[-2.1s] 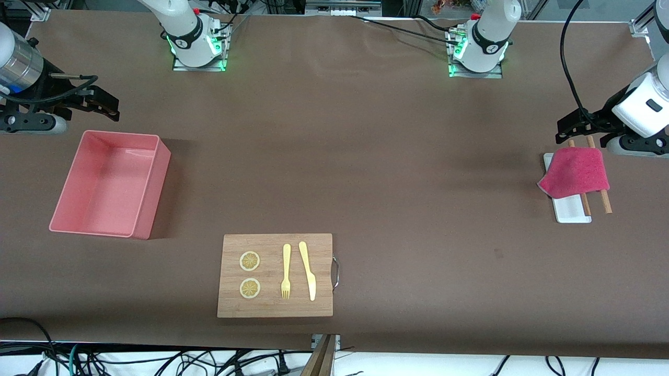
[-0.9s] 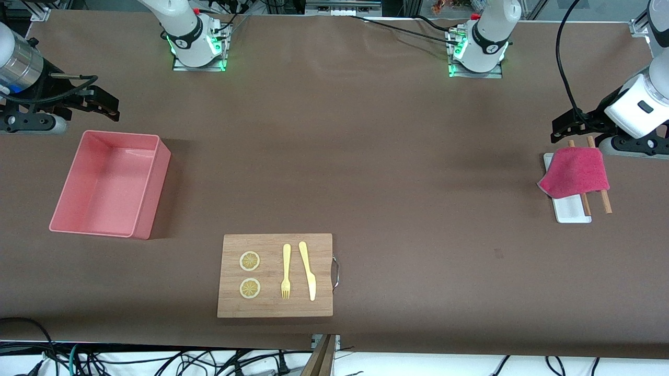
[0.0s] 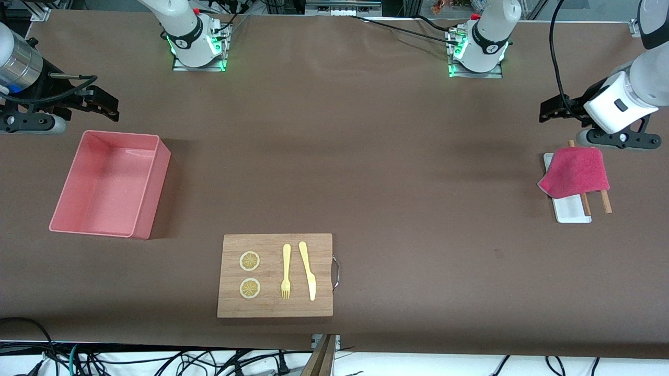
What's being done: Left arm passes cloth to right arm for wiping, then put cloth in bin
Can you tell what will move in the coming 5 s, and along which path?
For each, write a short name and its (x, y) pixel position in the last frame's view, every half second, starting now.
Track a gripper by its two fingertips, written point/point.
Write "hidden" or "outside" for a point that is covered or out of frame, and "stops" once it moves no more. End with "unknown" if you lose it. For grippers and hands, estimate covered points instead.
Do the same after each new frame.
pink and grey cloth: (574, 172) (574, 172) (574, 172) (574, 172) (574, 172) (574, 172) (574, 172) (574, 172) (571, 168) (543, 158) (462, 156)
robot's left gripper: (542, 118)/(581, 122) (527, 113)/(565, 119) (525, 127)/(554, 139) (545, 134)/(570, 148) (542, 138)/(561, 155) (551, 146)/(565, 165) (558, 151)/(565, 161) (563, 157)/(563, 157) (555, 151)/(556, 151) (540, 137)/(541, 138) (496, 127)/(497, 127)

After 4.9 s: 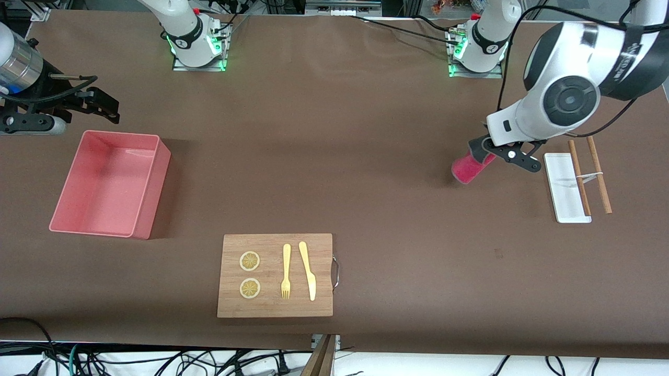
pink and grey cloth: (473, 164) (433, 135) (376, 137) (342, 137) (336, 138) (329, 142) (336, 143) (334, 142) (322, 145) (272, 163) (218, 175)
robot's left gripper: (512, 130)/(512, 130) (453, 118)/(453, 118) (380, 118)/(380, 118) (333, 112)/(333, 112) (332, 117)/(333, 117) (332, 117)/(332, 117) (331, 116)/(332, 116) (330, 115)/(330, 115) (330, 116)/(331, 114) (336, 125)/(346, 110) (385, 141)/(404, 122)
robot's right gripper: (72, 119)/(116, 120) (142, 133)/(179, 125) (229, 160)/(256, 135) (284, 178)/(302, 147) (306, 175)/(320, 142) (302, 170)/(310, 135) (324, 162)/(328, 126) (328, 153)/(330, 142) (317, 153)/(317, 152) (276, 150)/(276, 150) (214, 152)/(214, 152)

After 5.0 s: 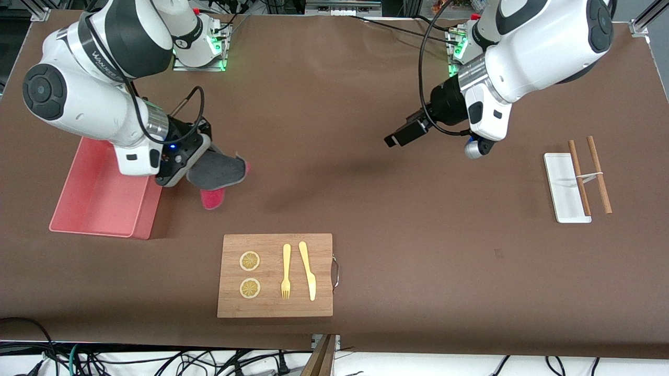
pink and grey cloth: (216, 175) (187, 182) (198, 196) (235, 195) (272, 194) (272, 195) (264, 197) (237, 199) (179, 188) (130, 174) (99, 165)
robot's left gripper: (386, 142)/(406, 122) (443, 140)/(474, 133) (529, 134)/(569, 142) (550, 135)/(593, 144) (559, 137)/(602, 143) (551, 136)/(594, 143) stops
robot's right gripper: (212, 152)/(212, 152) (181, 160)/(181, 160) (188, 179)/(189, 179) (224, 186)/(224, 186) (287, 180)/(287, 180) (327, 171)/(327, 171) (275, 187)/(275, 187) (220, 194)/(220, 194) (172, 181)/(172, 181) (110, 150)/(110, 150) (89, 146)/(91, 146)

